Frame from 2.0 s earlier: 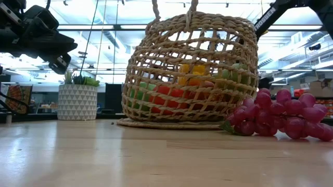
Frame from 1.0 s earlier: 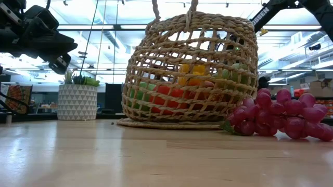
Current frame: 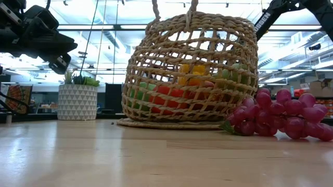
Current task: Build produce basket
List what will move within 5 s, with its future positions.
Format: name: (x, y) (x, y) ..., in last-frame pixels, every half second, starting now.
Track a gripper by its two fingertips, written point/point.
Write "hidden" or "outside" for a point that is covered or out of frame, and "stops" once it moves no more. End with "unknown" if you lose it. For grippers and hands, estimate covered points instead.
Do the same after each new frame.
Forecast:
dark red apple: hidden hidden (224, 42) hidden hidden hidden hidden hidden hidden (198, 23) (182, 45)
robot's right gripper: (245, 115)/(258, 114) (235, 97)/(248, 99) (213, 41)/(223, 54) outside outside outside outside outside outside/(196, 7) (184, 16)/(199, 40) (192, 22)/(208, 46)

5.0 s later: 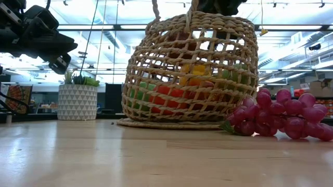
dark red apple: (182, 45) (155, 73) stops
robot's right gripper: (192, 22)/(208, 46) (193, 20)/(207, 46) outside outside outside outside/(315, 4) outside/(325, 87) (293, 68)/(277, 81) (270, 90)/(263, 96) (253, 125)/(254, 123) (256, 131)/(254, 131)

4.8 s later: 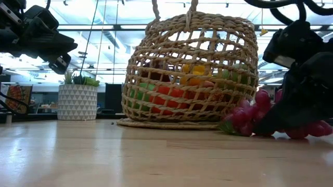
robot's right gripper: (253, 131)/(252, 128) (266, 116)/(259, 120) outside/(244, 26) outside outside outside outside outside outside outside outside

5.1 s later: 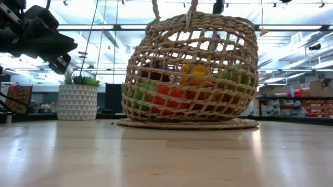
bunch of purple grapes: hidden hidden hidden hidden (203, 3) (208, 3) (219, 0) hidden hidden hidden hidden
robot's right gripper: outside outside outside outside outside/(193, 5) outside/(196, 8) outside outside outside outside (198, 22)/(194, 24)

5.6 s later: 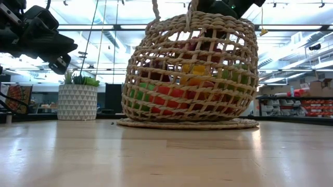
bunch of purple grapes: (202, 54) (201, 63) (200, 72) (199, 81) stops
robot's right gripper: (193, 50)/(191, 54) (203, 9)/(205, 24) outside outside outside/(266, 1) outside/(261, 16) (271, 1)/(257, 32) (267, 10)/(256, 34) stops

